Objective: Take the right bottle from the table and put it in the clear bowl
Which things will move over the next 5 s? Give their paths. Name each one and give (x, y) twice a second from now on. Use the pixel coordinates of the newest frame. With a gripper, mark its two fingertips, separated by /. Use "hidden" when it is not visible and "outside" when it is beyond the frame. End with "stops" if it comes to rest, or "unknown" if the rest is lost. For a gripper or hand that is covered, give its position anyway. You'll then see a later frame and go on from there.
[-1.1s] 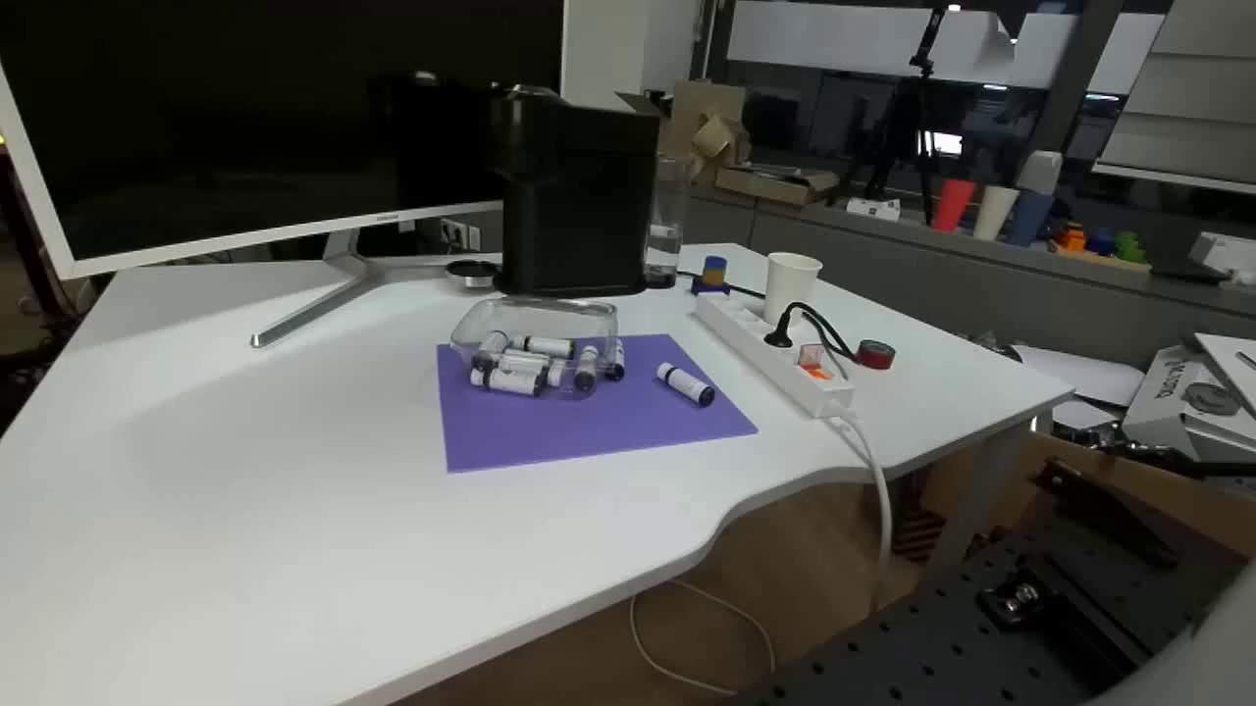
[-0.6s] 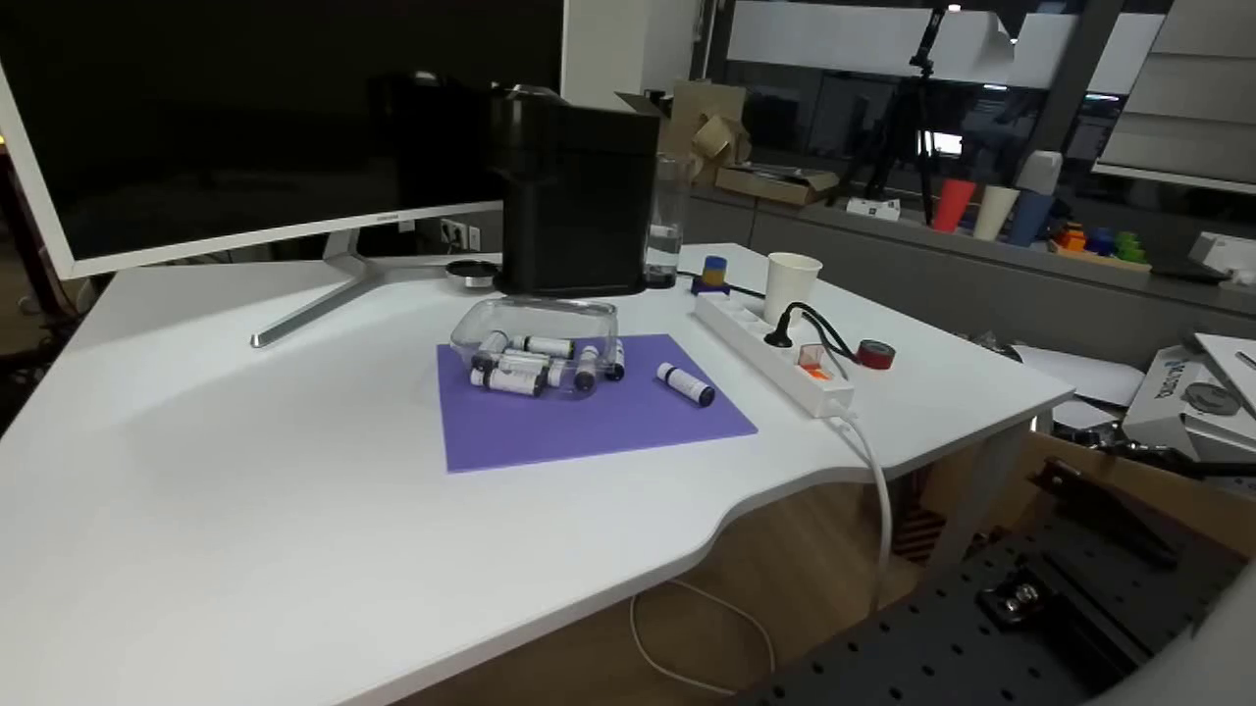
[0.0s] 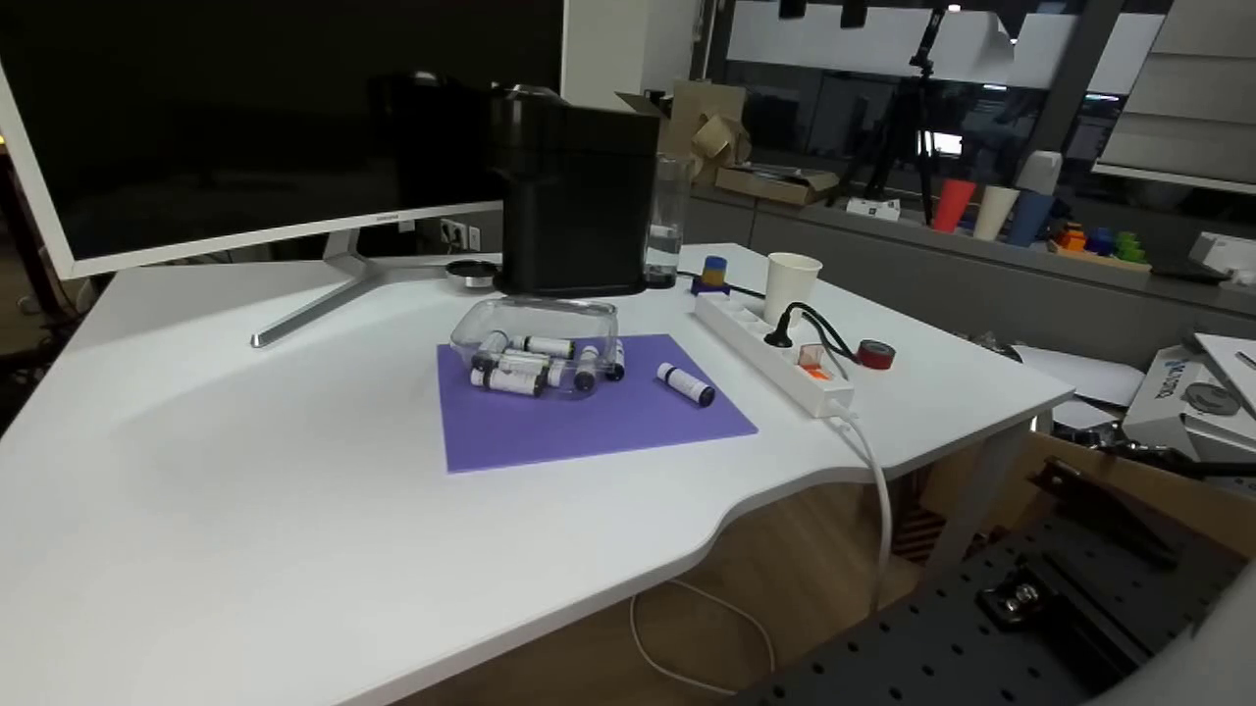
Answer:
small white bottle with dark cap: (685, 384) (685, 384) (685, 384) (685, 384) (685, 384) (686, 384) (685, 381) (670, 361) (624, 304) (605, 311) (589, 329)
black robot gripper: (791, 16)/(852, 25) (771, 199)/(828, 190) (765, 291)/(820, 273) (756, 317)/(813, 295) (707, 377)/(763, 352) (673, 395)/(722, 373) (667, 391)/(696, 379) (652, 365)/(674, 358) (605, 308)/(628, 302) (585, 316)/(609, 309) (570, 334)/(593, 327)

